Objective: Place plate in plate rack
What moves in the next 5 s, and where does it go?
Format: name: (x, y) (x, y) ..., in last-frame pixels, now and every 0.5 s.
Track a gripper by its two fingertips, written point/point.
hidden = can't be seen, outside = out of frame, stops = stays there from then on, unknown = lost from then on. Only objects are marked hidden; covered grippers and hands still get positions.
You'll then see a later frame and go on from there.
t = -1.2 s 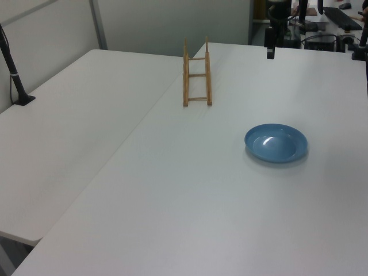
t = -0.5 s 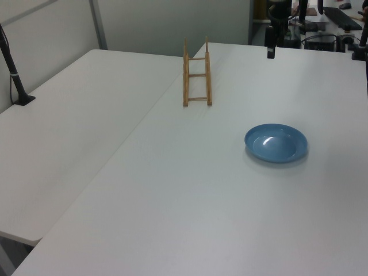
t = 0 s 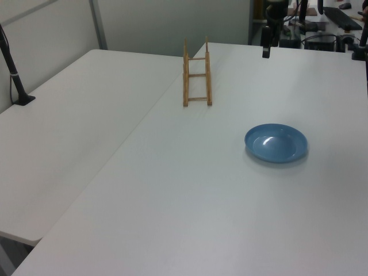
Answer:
blue plate: (276, 143) (276, 143) (276, 143) (276, 143) (274, 143) (267, 140) (249, 125) (218, 84) (205, 48) (206, 39) (205, 46)
gripper: (275, 47)/(266, 57) (269, 66)/(266, 76) (266, 89)/(266, 98) (261, 110)/(262, 119) (262, 127)/(264, 133) (260, 127)/(261, 129) (246, 105)/(246, 106) (219, 64)/(219, 64) (216, 25)/(215, 26) (223, 13)/(222, 14) (219, 26)/(218, 27)

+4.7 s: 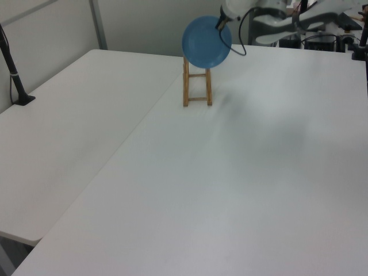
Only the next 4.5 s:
blue plate: (207, 42) (203, 49) (199, 56) (200, 62) stops
gripper: (222, 20)/(221, 21) (217, 27)/(217, 28) (213, 33)/(213, 34) (214, 38)/(211, 44) (215, 38)/(210, 46) (213, 34)/(206, 44) (207, 37)/(197, 49) (204, 23)/(188, 34) (222, 38)/(203, 47) (261, 56)/(249, 67)

